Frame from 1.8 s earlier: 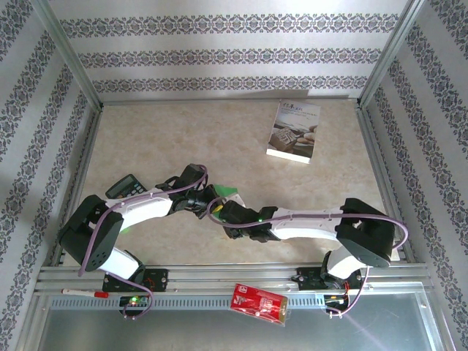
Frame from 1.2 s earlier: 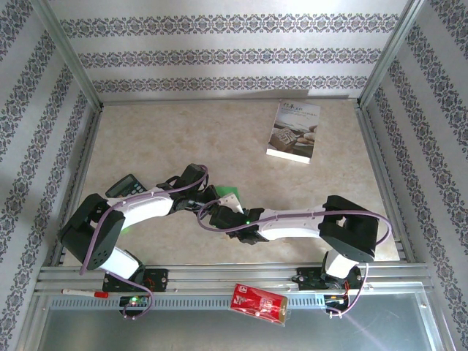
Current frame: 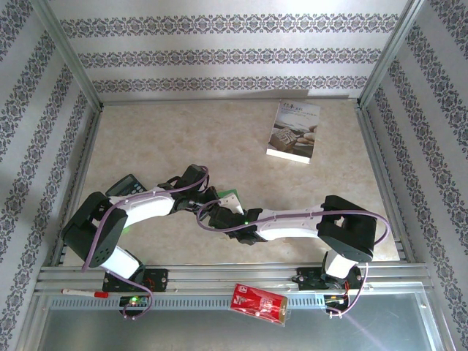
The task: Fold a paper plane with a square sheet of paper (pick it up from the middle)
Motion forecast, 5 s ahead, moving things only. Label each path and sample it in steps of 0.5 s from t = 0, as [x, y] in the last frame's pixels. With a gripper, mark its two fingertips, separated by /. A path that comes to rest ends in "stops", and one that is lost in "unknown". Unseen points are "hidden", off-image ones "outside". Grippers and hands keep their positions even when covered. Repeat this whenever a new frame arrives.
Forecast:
robot's left gripper: [223, 208]/[223, 208] [223, 209]/[223, 209] [222, 211]/[222, 211] [222, 211]/[222, 211] [216, 206]/[221, 201] [216, 205]/[219, 203] [221, 212]/[223, 210] [232, 210]/[234, 208] [235, 207]/[238, 205] [224, 210]/[225, 210] [224, 209]/[224, 209]

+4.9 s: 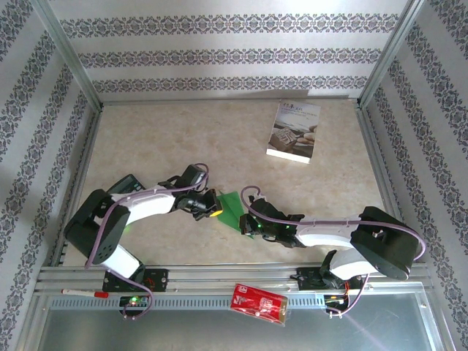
robot's left gripper: [221, 211]/[221, 211] [225, 211]/[225, 211] [226, 206]/[226, 206] [216, 203]/[219, 202] [229, 212]/[230, 212] [236, 206]/[237, 205] [235, 202]/[237, 202] [235, 206]/[235, 206] [242, 206]/[243, 206] stops

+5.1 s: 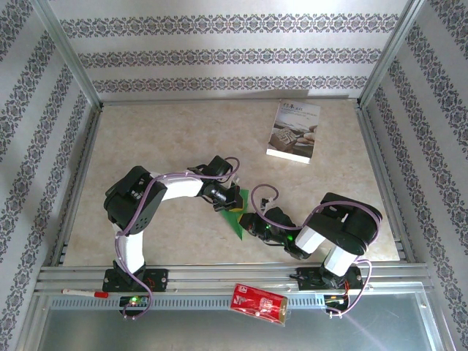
robot's right gripper: [240, 219]/[240, 219] [240, 219]/[242, 220] [252, 222]/[255, 223] [255, 205]/[258, 206] [256, 203]/[259, 204] [235, 222]/[237, 222] [235, 223]/[236, 223] [238, 225]/[239, 225] [241, 223]/[241, 223] stops

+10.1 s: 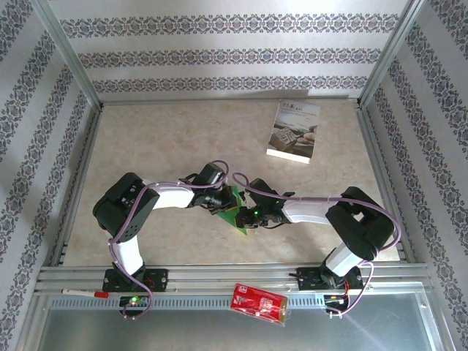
robot's left gripper: [236, 206]/[236, 206] [236, 206]/[236, 206] [236, 207]/[236, 207] [237, 207]/[237, 207] [237, 207]/[237, 207] [237, 207]/[237, 207] [237, 206]/[237, 206] [235, 201]/[239, 199] [241, 218]/[241, 218] stops
robot's right gripper: [237, 225]/[237, 225] [239, 226]/[239, 226] [243, 229]/[243, 229] [247, 233]/[247, 233] [254, 237]/[254, 237] [243, 226]/[243, 226] [245, 228]/[245, 228] stops

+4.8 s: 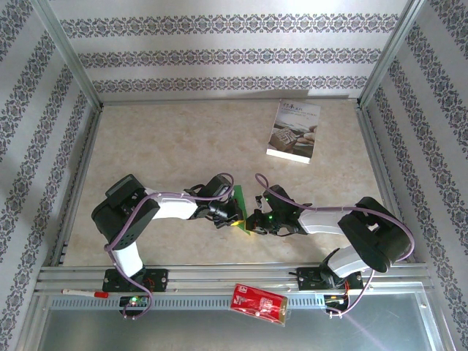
robot's left gripper: [243, 221]/[243, 221] [242, 219]/[242, 219] [237, 207]/[237, 207] [233, 203]/[233, 203] [229, 185]/[230, 184] [236, 205]/[238, 204] [244, 214]/[244, 214] [242, 213]/[242, 213] [234, 205]/[234, 205] [226, 194]/[226, 194] [217, 182]/[217, 182]

